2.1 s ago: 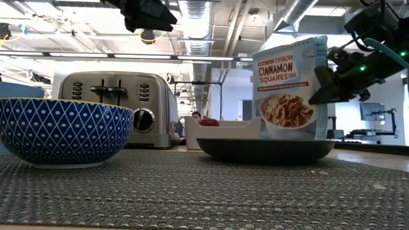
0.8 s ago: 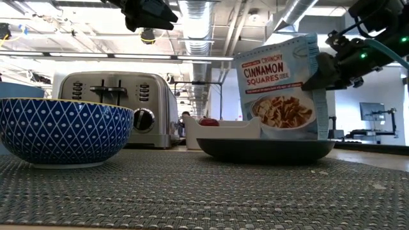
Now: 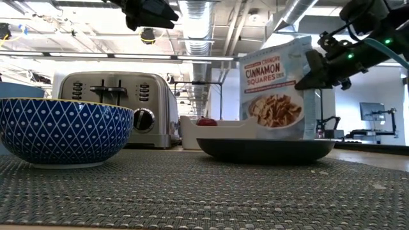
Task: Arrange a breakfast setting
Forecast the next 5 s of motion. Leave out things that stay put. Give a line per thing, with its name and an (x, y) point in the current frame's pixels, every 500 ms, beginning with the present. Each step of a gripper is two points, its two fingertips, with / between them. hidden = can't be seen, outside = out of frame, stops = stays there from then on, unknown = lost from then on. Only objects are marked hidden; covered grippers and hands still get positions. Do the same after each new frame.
cinnamon squares cereal bag: (278, 93) (275, 93) (273, 92) (270, 92) (267, 91) (258, 101) (255, 109) (261, 114) (268, 119) stops
robot's left gripper: (174, 26)/(178, 19) (174, 26)/(178, 19) (174, 26)/(178, 19) (174, 25)/(178, 19) (174, 26)/(178, 19) (174, 26)/(178, 19) (174, 26)/(178, 19) (177, 23)/(179, 15) (171, 31)/(171, 20) (162, 16)/(169, 10) (149, 54)/(157, 50)
robot's right gripper: (296, 87)/(296, 87) (290, 85)/(294, 86) (287, 82)/(294, 84) (286, 74)/(293, 76) (287, 66)/(292, 69) (288, 60)/(292, 64) (289, 60)/(293, 64) (291, 63)/(294, 67) (281, 72)/(284, 74) (266, 87)/(269, 87) (267, 90)/(269, 90)

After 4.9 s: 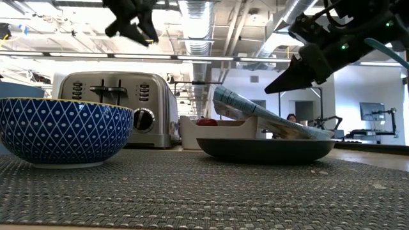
golden bagel: hidden hidden hidden hidden hidden (199, 17) (233, 58) (246, 108) (248, 124) (247, 132) (247, 140)
robot's left gripper: (149, 45)/(158, 41) (152, 82)/(160, 78) (155, 83)/(161, 81) (161, 78)/(164, 77) (168, 41)/(169, 40) outside (231, 34)/(231, 31) (248, 89)/(247, 90) (246, 106)/(246, 107) (247, 106)/(246, 109) (228, 66)/(228, 60)

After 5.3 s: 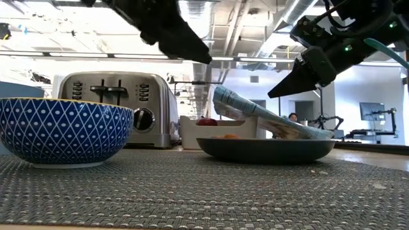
red apple: (207, 131) (207, 131) (207, 131) (207, 131) (207, 131) (207, 131) (206, 127) (200, 101) (190, 71) (182, 75) (177, 100)
robot's left gripper: (212, 60)/(209, 53) (208, 46)/(213, 41) (205, 80)/(212, 82) (204, 107)/(207, 109) (206, 115)/(210, 118) (205, 125)/(208, 129) (205, 122)/(208, 125) (202, 97)/(204, 98) (192, 58)/(194, 54) (182, 70)/(183, 65) (179, 91)/(180, 88)
robot's right gripper: (270, 94)/(272, 93) (265, 87)/(268, 87) (269, 93)/(271, 93) stops

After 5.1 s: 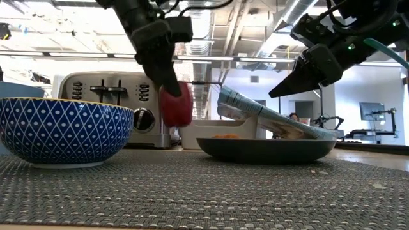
red apple: (176, 105) (167, 123) (168, 129) (171, 131) stops
robot's left gripper: (178, 97)/(179, 94) (169, 118)/(169, 116) (171, 117)/(172, 115) (170, 117)/(171, 115) (148, 73)/(147, 61) (53, 53)/(44, 20) outside outside outside outside outside

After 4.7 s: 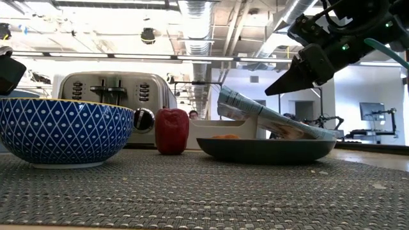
robot's left gripper: outside outside outside outside outside outside outside outside outside (60, 57)/(60, 57) (100, 63)/(95, 54)

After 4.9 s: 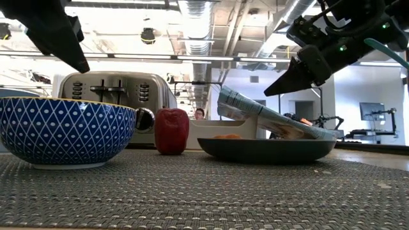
teal plastic utensil: (394, 55) (394, 55) (394, 55) (394, 55) (394, 55) (394, 55) (393, 54) (392, 41) (368, 40) (337, 42) (313, 43)
robot's left gripper: (89, 71)/(86, 64) (159, 52)/(156, 44) (179, 52)/(178, 44) (182, 59)/(181, 53) (179, 64)/(179, 58) (180, 62)/(180, 56) (180, 62)/(180, 56) (180, 62)/(180, 56) (180, 62)/(180, 56) (182, 58)/(182, 52) (198, 42)/(203, 15)
robot's right gripper: (266, 92)/(268, 92) (267, 66)/(268, 67) (268, 79)/(269, 76) (305, 46)/(302, 49) outside (404, 58)/(389, 66) (389, 70)/(386, 72) (390, 65)/(386, 66) (389, 25)/(385, 27) outside outside

